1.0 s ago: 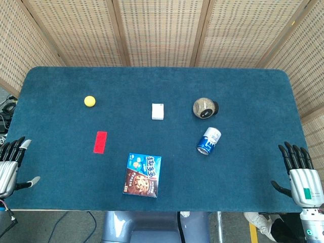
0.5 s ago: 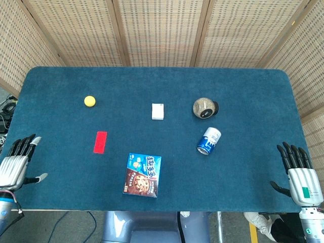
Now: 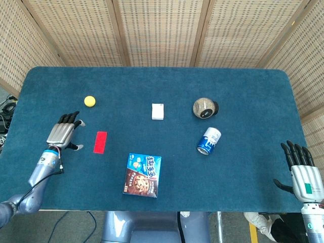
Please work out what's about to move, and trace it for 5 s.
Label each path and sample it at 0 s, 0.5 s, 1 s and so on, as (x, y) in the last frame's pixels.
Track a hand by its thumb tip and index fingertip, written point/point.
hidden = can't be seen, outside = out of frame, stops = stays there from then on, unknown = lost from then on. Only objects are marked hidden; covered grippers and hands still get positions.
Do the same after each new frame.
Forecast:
left robot hand: (83, 146)/(84, 125) (94, 136)/(96, 127) (98, 135)/(101, 129) (100, 136)/(103, 130) (101, 138)/(103, 132) (101, 137)/(103, 132) (100, 136)/(100, 130) (101, 136)/(102, 130) (101, 135)/(102, 131) stops

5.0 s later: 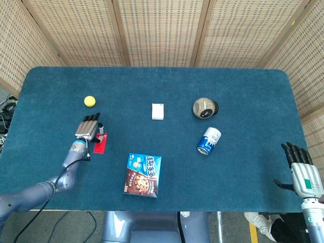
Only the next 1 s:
red tape strip: (100, 143) (100, 146) (96, 154)
left robot hand: (102, 136)/(102, 134) (102, 143)/(102, 140) (95, 155)/(95, 152)

